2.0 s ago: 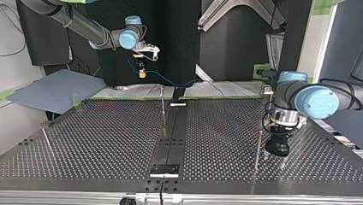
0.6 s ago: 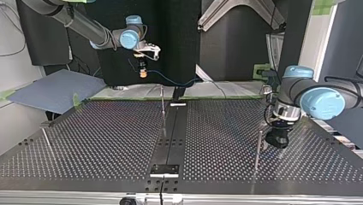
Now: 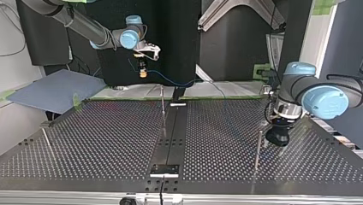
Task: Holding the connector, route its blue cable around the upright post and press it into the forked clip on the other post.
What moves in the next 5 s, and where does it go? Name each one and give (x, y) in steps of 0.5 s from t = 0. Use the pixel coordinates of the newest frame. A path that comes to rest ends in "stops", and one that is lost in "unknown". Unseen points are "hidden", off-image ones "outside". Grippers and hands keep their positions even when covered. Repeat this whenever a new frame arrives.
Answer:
robot's left gripper: (275, 150) (276, 147) (277, 140) (292, 141) (295, 147) (273, 131) (272, 123) (278, 120) (283, 118) (284, 119) (278, 119)

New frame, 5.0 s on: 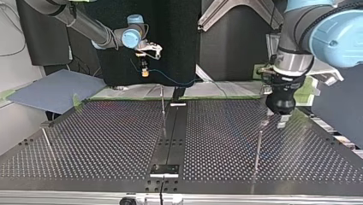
robot's left gripper: (278, 119) (255, 109) (235, 98) (228, 113) (233, 124) (242, 133) (243, 138) (247, 145) (248, 151) (246, 147) (239, 139)

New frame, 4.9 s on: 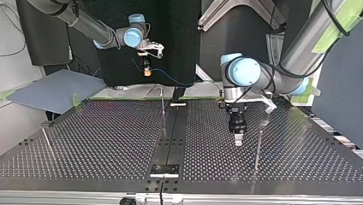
robot's left gripper: (240, 140) (234, 129) (232, 122) (230, 116) (230, 112) (231, 112) (230, 107) (232, 104) (230, 95) (223, 93) (217, 85)

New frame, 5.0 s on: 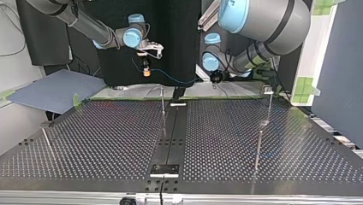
robot's left gripper: (217, 85) (207, 85) (202, 83) (202, 83) (201, 79) (195, 86) (188, 83) (181, 80) stops

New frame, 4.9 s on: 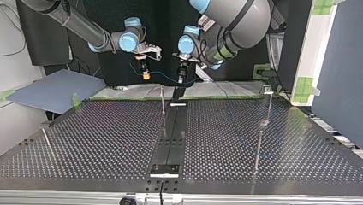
thin blue cable: (227, 99) (225, 99) (224, 98) (222, 98) (222, 98) (222, 98) (221, 98) (220, 99) (220, 99) (220, 99) (222, 98)
robot's left gripper: (180, 82) (180, 81) (182, 79) (181, 76) (181, 79) (181, 83) (187, 90) (188, 91) (188, 90) (192, 91) (193, 88)
robot's right gripper: (146, 75) (143, 75) stops

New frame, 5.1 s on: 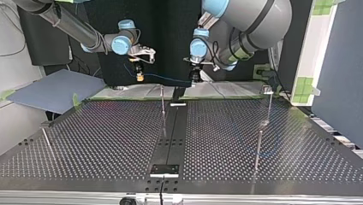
thin blue cable: (223, 97) (221, 97) (218, 96) (216, 94) (215, 94) (215, 95) (213, 96) (212, 97) (210, 99) stops
robot's left gripper: (193, 86) (188, 81) (183, 79) (183, 79) (183, 82) (184, 83) (186, 85) (189, 88) (191, 92) (190, 93) (189, 96)
robot's right gripper: (140, 76) (136, 81) (130, 82) (125, 83) (121, 83) (121, 83) (121, 82) (117, 82) (116, 83) (114, 86) (111, 87)

